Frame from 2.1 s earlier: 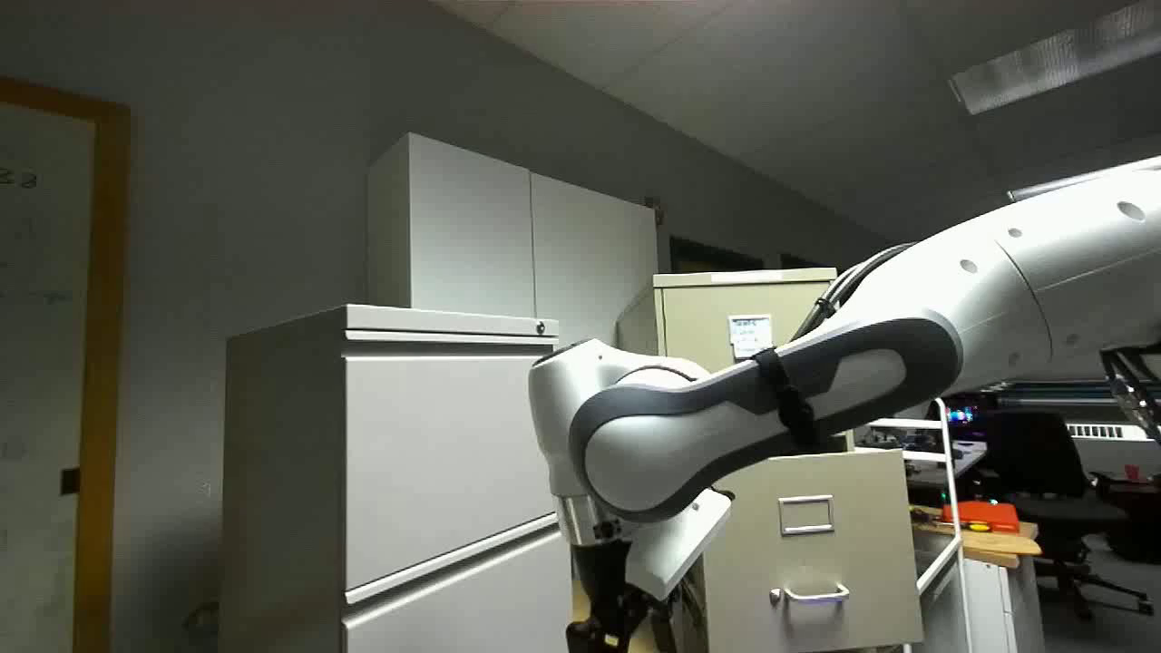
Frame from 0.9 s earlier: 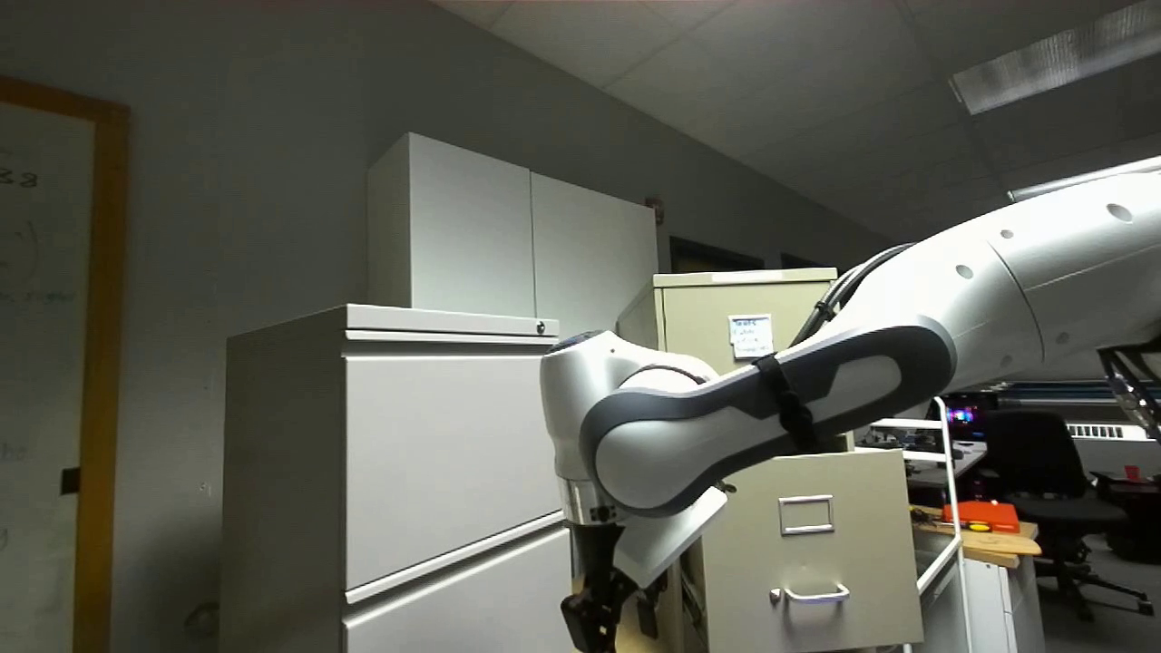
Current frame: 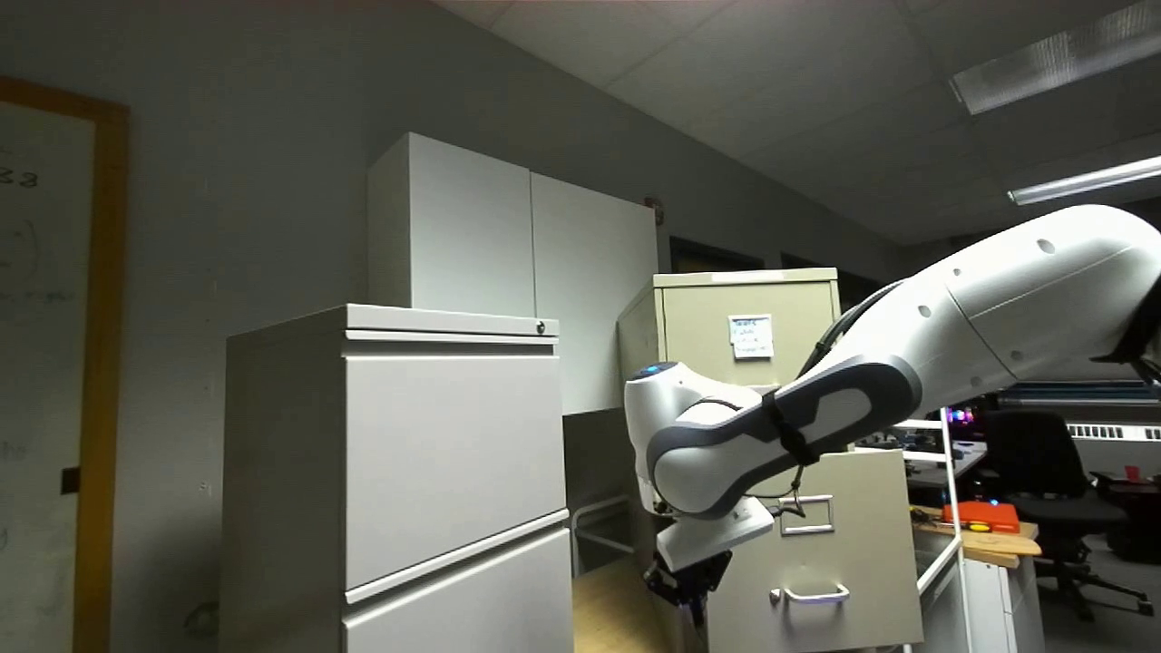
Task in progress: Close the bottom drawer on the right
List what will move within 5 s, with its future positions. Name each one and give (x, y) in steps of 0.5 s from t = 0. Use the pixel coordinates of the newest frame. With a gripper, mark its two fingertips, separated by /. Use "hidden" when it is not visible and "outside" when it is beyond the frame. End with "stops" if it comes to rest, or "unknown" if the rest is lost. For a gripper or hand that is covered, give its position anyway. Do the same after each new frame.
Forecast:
beige filing cabinet drawer: (805, 553) (805, 553) (805, 553) (802, 549) (795, 543) (788, 537) stops
gripper: (698, 619)/(697, 620) (724, 599)/(723, 599) (734, 588)/(734, 588) (729, 585)/(729, 585) (728, 568)/(728, 568) (731, 529)/(731, 529) (713, 497)/(712, 497) (680, 479)/(679, 478) (660, 498)/(660, 498) (691, 527)/(691, 527) (719, 515)/(719, 515)

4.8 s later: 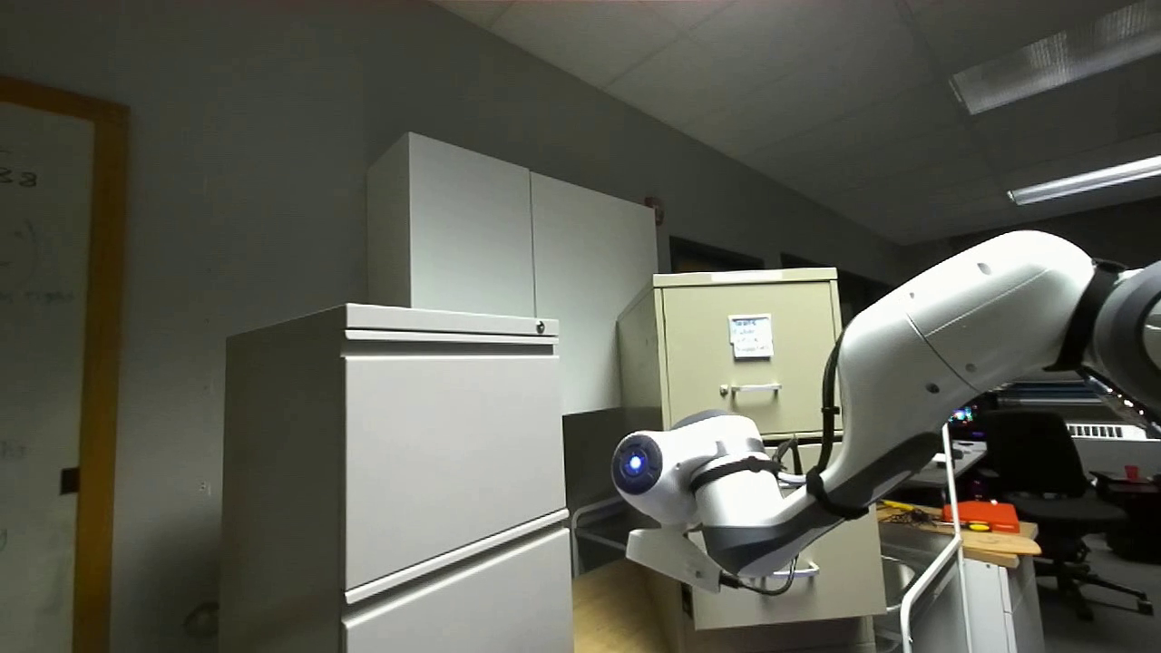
gripper: (714, 521)/(714, 521) (715, 508)/(715, 508) (715, 508)/(715, 508) (706, 499)/(706, 499) (694, 487)/(694, 487) (693, 485)/(692, 485) (692, 484)/(692, 484) (692, 484)/(692, 484) (687, 483)/(686, 483) (684, 492)/(683, 492) (723, 519)/(723, 518)

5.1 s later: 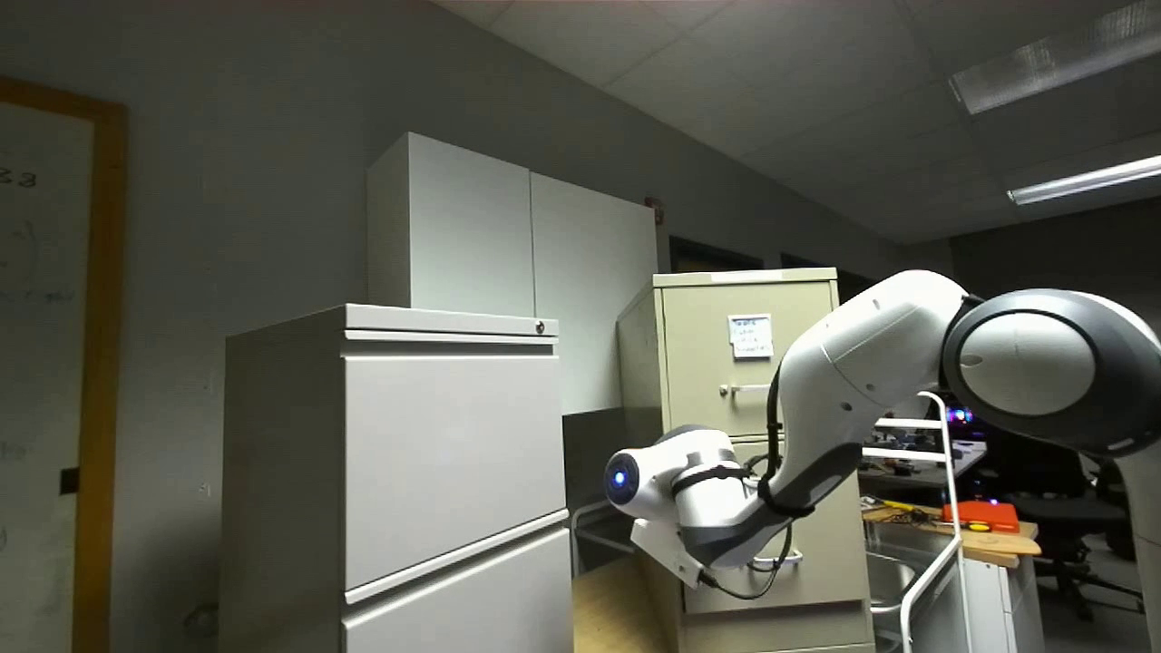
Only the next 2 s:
gripper: (729, 515)/(728, 515) (711, 499)/(710, 499) (709, 498)/(709, 498) stops

